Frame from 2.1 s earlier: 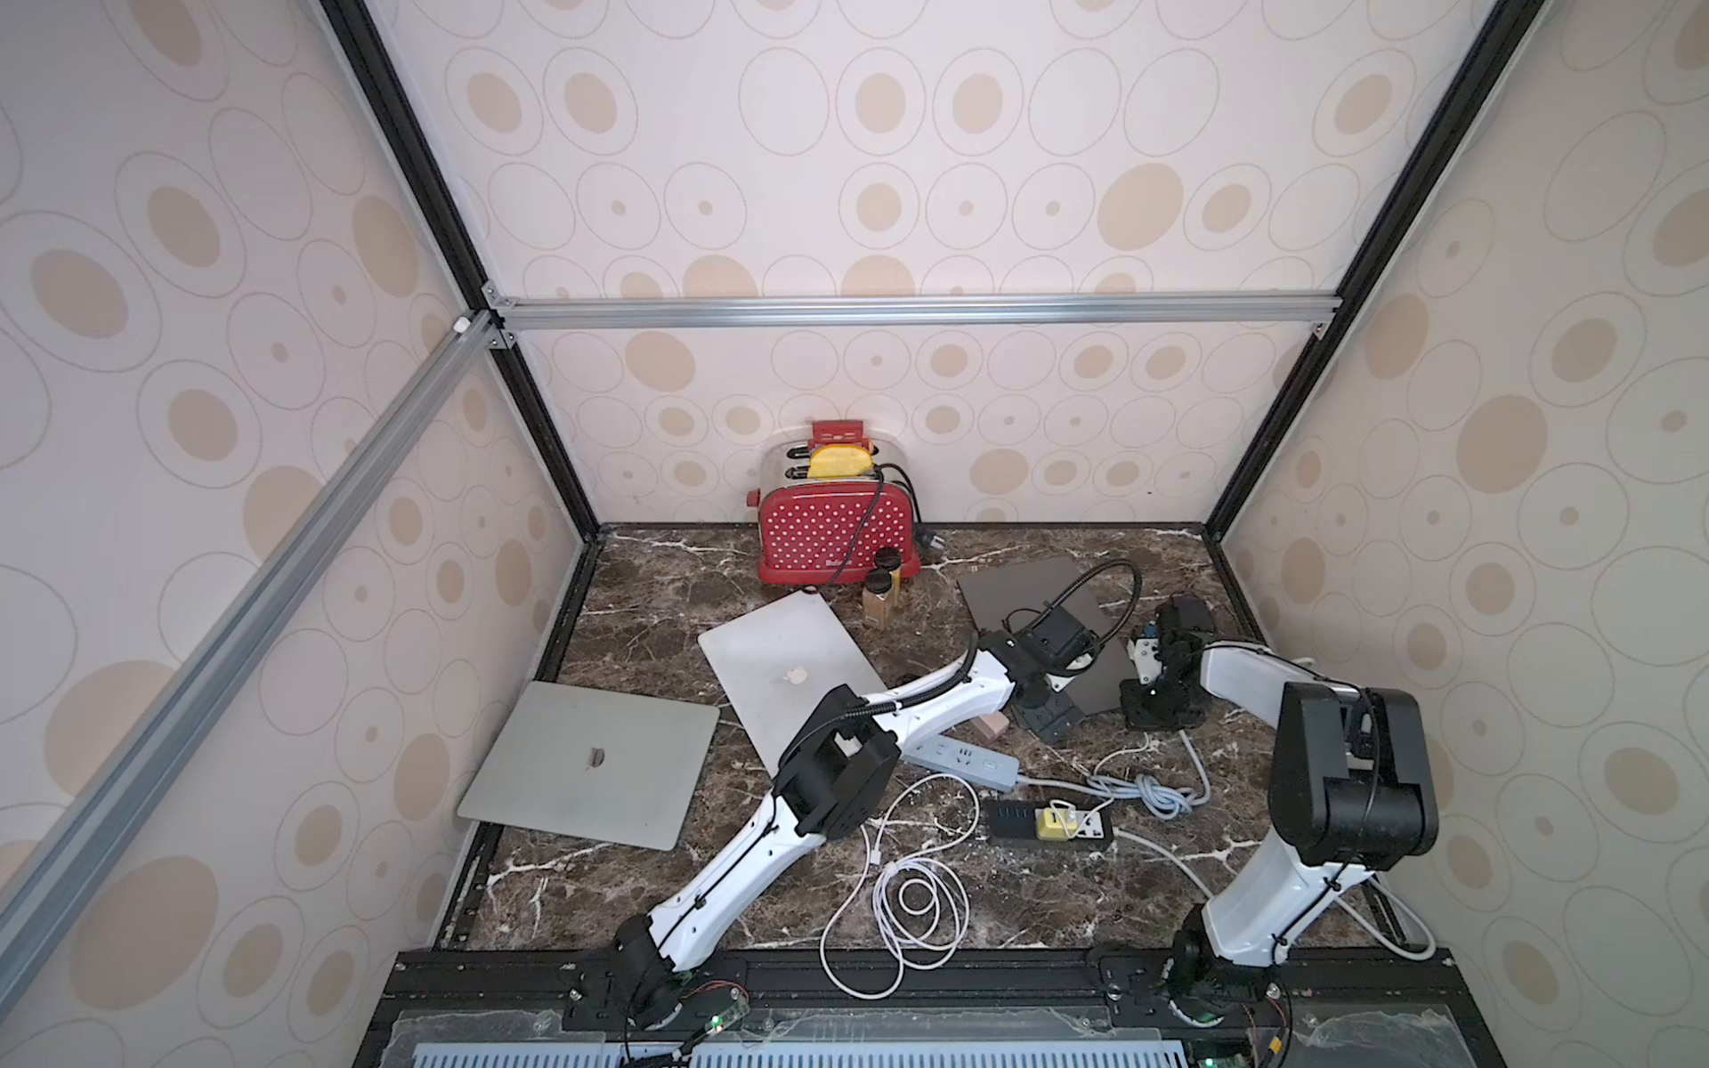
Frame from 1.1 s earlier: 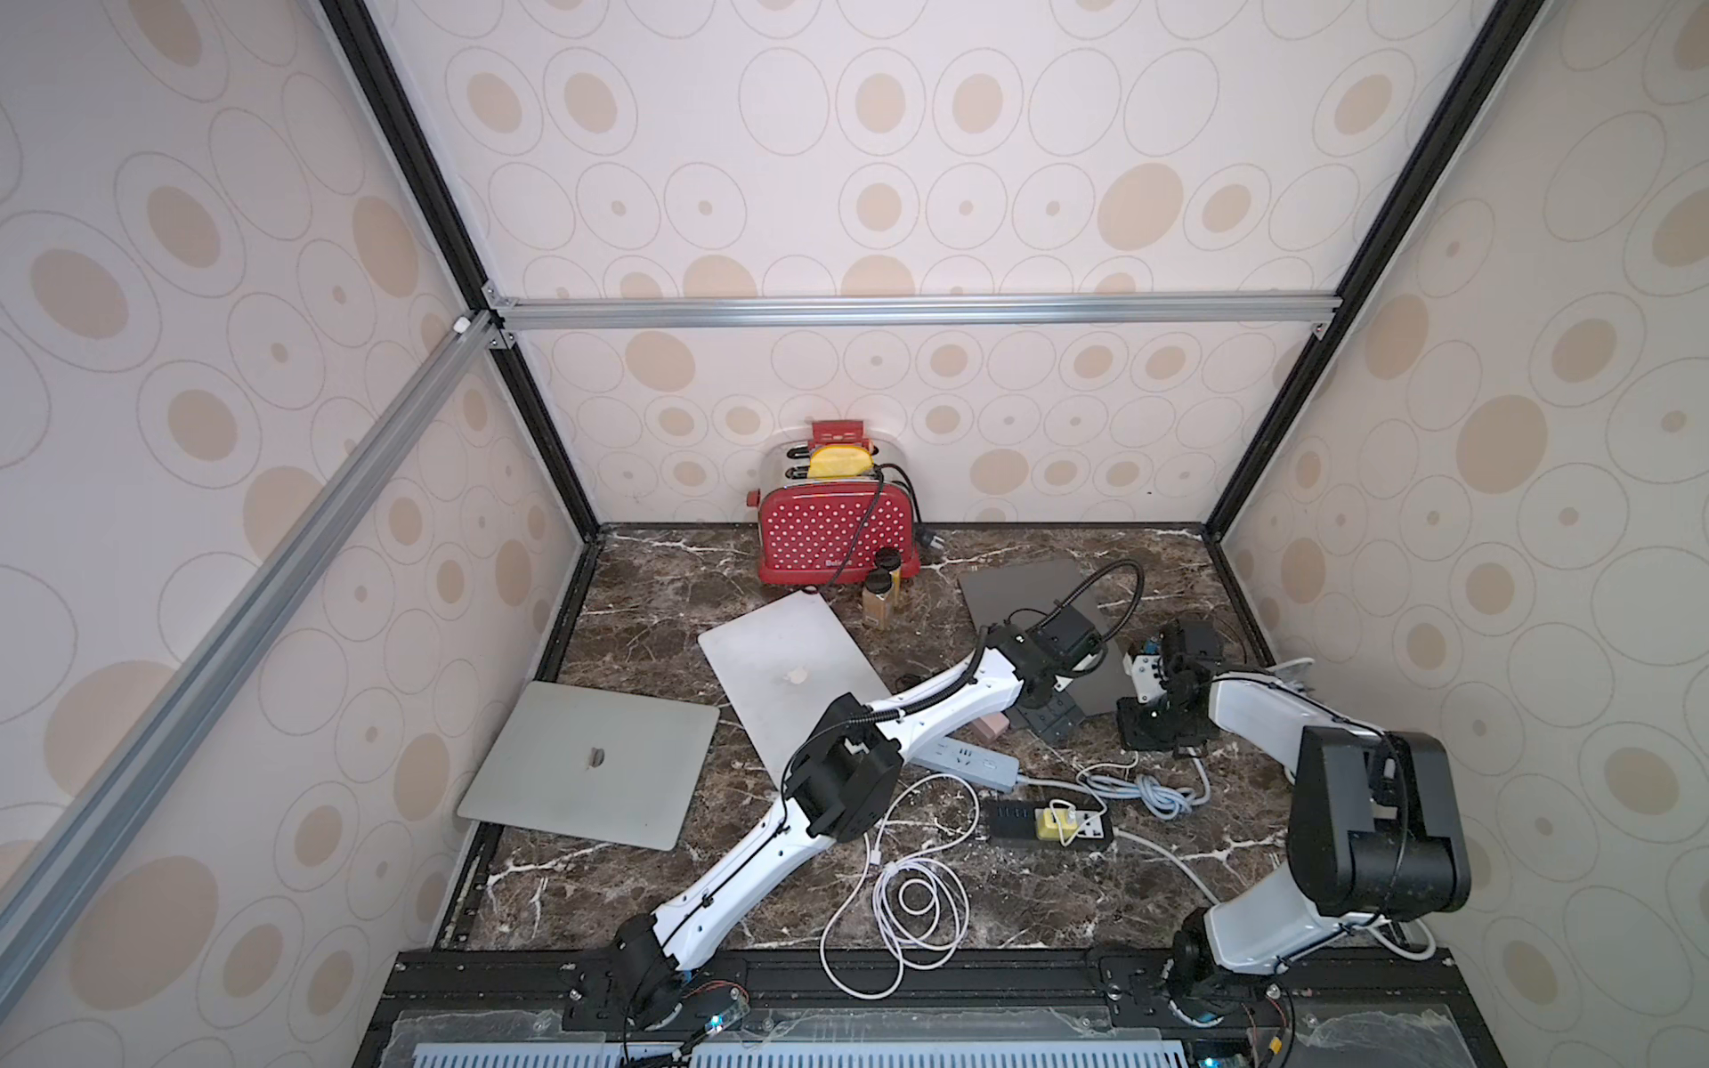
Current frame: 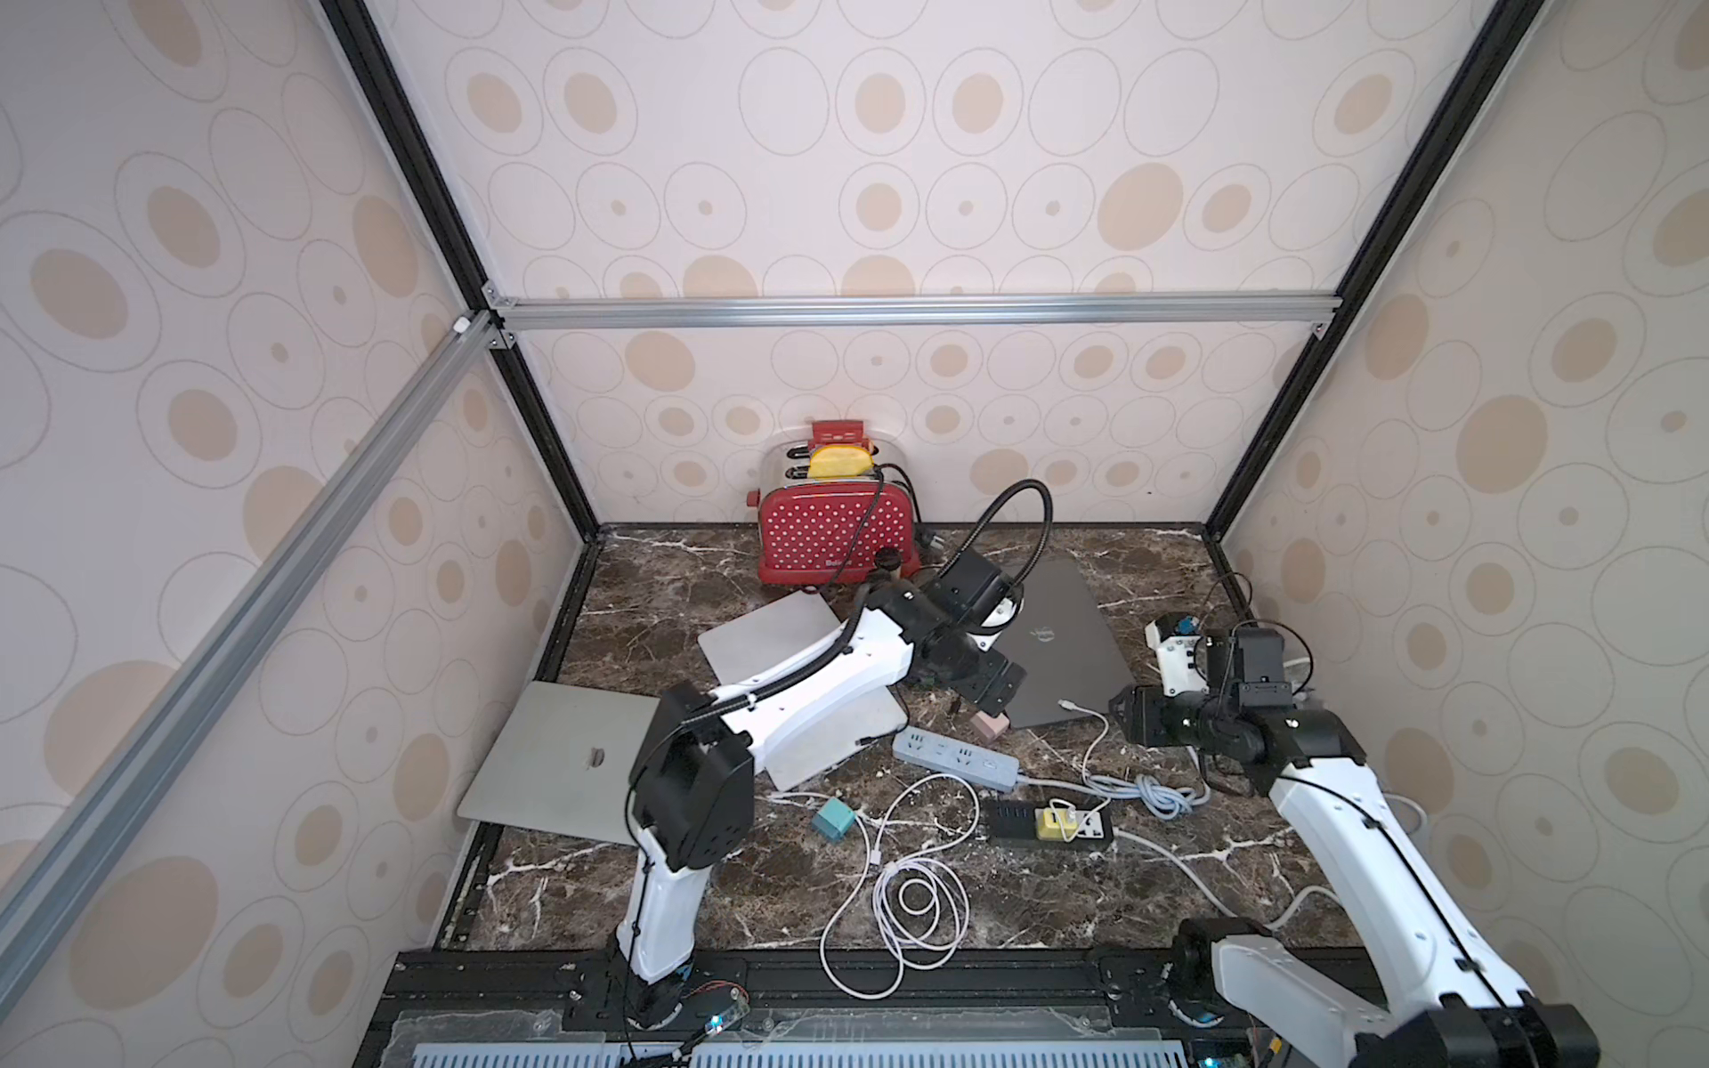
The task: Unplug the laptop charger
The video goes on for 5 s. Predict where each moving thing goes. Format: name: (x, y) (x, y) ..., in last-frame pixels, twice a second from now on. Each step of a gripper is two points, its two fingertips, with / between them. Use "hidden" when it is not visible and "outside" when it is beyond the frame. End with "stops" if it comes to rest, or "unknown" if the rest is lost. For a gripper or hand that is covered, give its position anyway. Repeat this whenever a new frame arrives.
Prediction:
robot's left gripper: (956, 659)/(1012, 693) (946, 768)/(1001, 797) (981, 766)/(1035, 791) (988, 773)/(1043, 796) (995, 786)/(1051, 810) (1005, 781)/(1060, 804) (1006, 780)/(1061, 804) (1015, 780)/(1070, 804) (1020, 786)/(1076, 809) stops
robot's right gripper: (1112, 707)/(1148, 705) (1056, 776)/(1083, 769) (1057, 797)/(1082, 792) (1063, 800)/(1090, 795) (1075, 802)/(1101, 799) (1084, 809)/(1112, 807) (1102, 824)/(1130, 823) (1090, 813)/(1115, 811) (1098, 815)/(1115, 815) (1092, 811)/(1110, 811) (1090, 808)/(1102, 808)

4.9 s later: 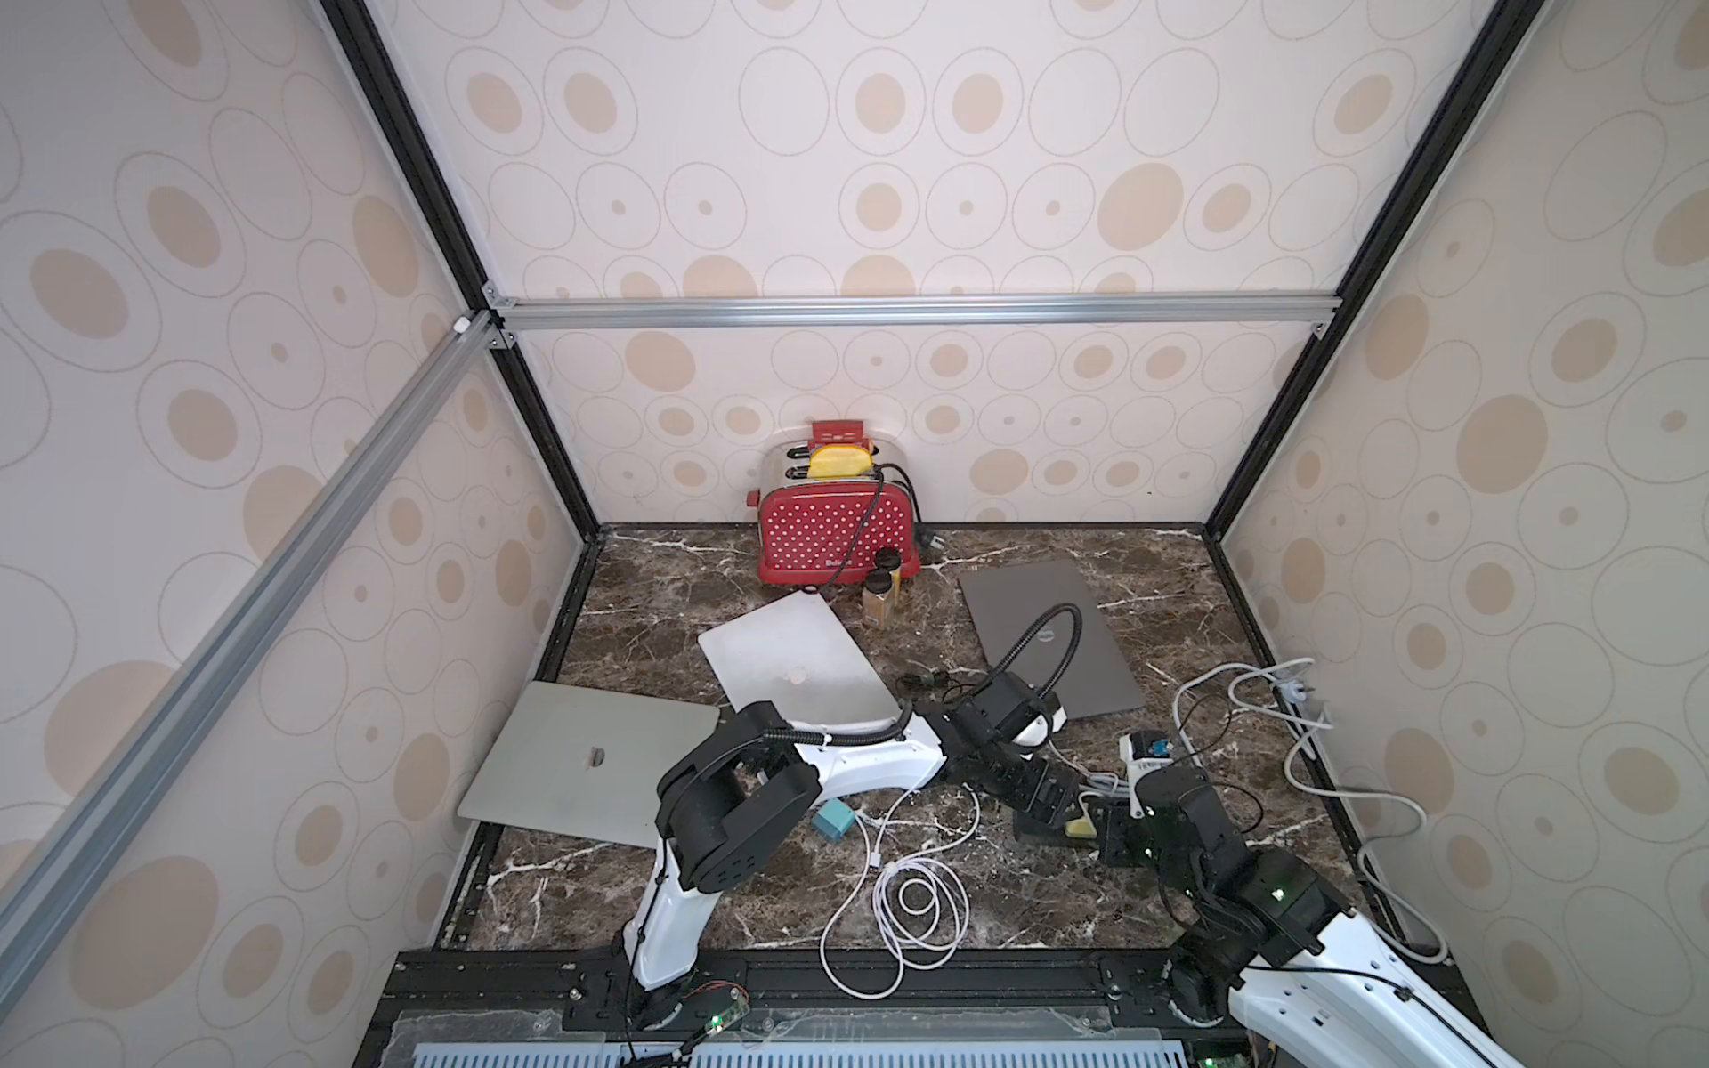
yellow charger plug: (1079, 822) (1079, 820) (1079, 820) (1079, 820) (1076, 820) (1050, 825) (1041, 825) (1040, 825) (1040, 825) (1039, 825) hidden
black power strip: (1073, 822) (1073, 822) (1073, 822) (1073, 822) (1073, 822) (1045, 825) stops
robot's left gripper: (1025, 791)/(1081, 812) (1023, 787)/(1081, 807) (1020, 796)/(1078, 813) (1023, 804)/(1080, 817) (1028, 802)/(1084, 813) (985, 795)/(1043, 808) (979, 786)/(1037, 805) (951, 781)/(1009, 801) (924, 799)/(983, 820) (933, 789)/(991, 809) (940, 785)/(997, 805)
robot's right gripper: (1090, 808)/(1104, 808) (1090, 803)/(1095, 803) (1087, 804)/(1092, 804) (1090, 803)/(1094, 802) (1087, 777)/(1091, 776) (1112, 749)/(1117, 749) (1075, 750)/(1084, 749) (1061, 741)/(1098, 739) (1052, 769)/(1092, 764) (1028, 806)/(1067, 802) (1032, 817)/(1060, 814)

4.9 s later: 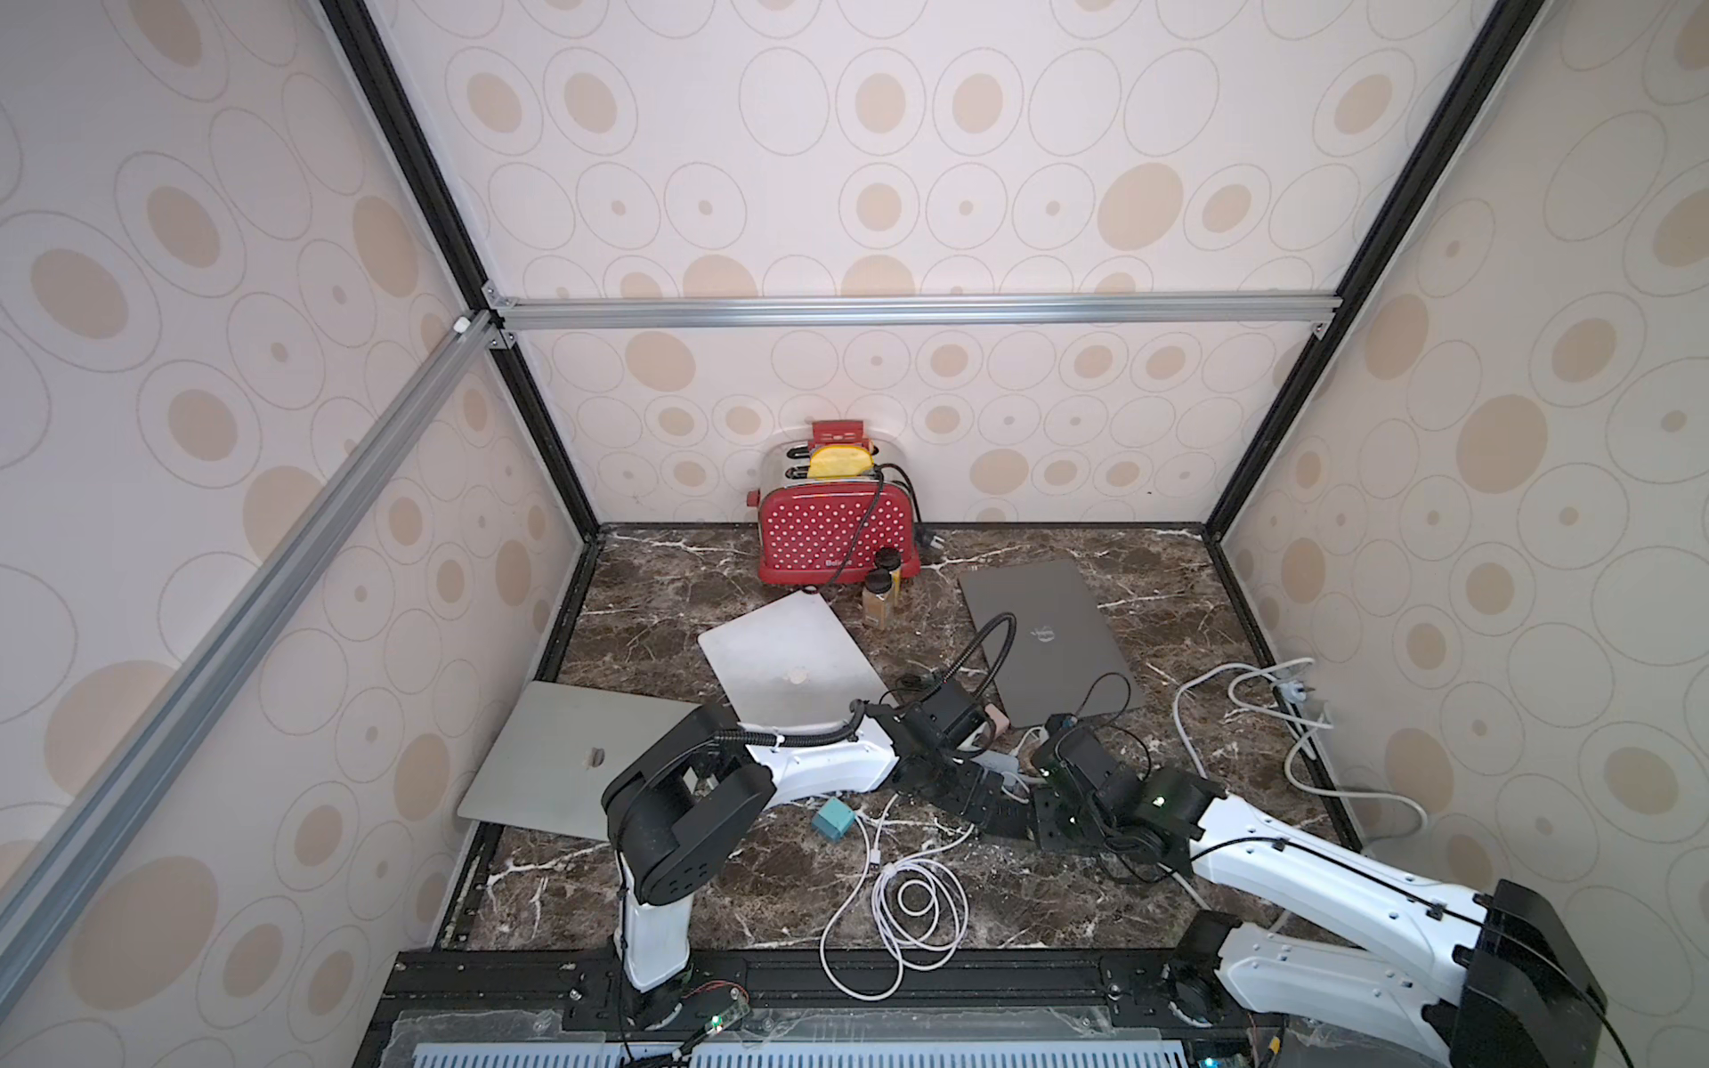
robot's left gripper: (938, 786)/(996, 806) (946, 784)/(1004, 803) (949, 786)/(1007, 803) (951, 789)/(1009, 806) (949, 794)/(1007, 811) (945, 788)/(1004, 806) (945, 769)/(1006, 789) (926, 734)/(989, 757) (804, 664)/(880, 677) (666, 710)/(741, 704) (646, 680)/(717, 666)
robot's right gripper: (1028, 817)/(1057, 814) (1038, 811)/(1067, 808) (1042, 795)/(1071, 791) (1087, 750)/(1117, 749) (1090, 747)/(1118, 747) (1075, 738)/(1101, 738) (1081, 741)/(1109, 741) (1095, 710)/(1141, 709) (1112, 697)/(1186, 694) (1107, 696)/(1179, 687) (1104, 680)/(1173, 669)

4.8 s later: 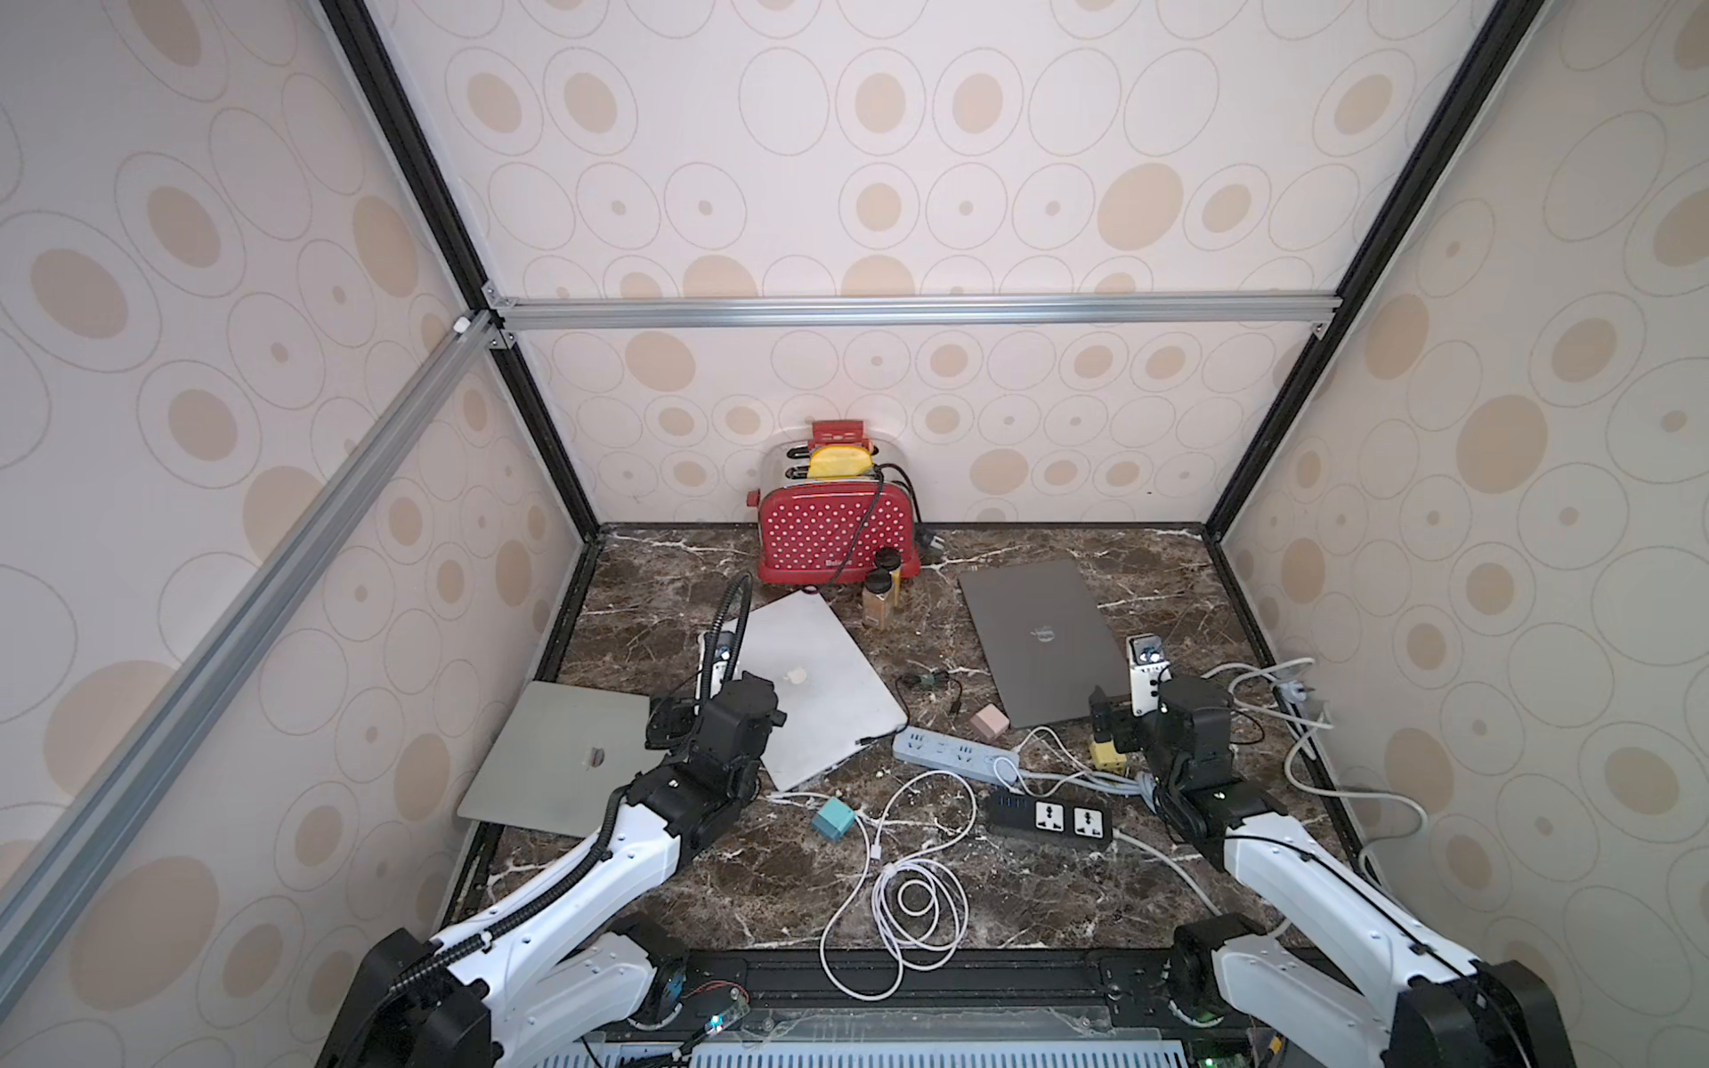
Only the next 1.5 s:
robot's left gripper: (670, 683)/(743, 674) (607, 687)/(673, 667) (616, 683)/(680, 667) (625, 678)/(690, 665)

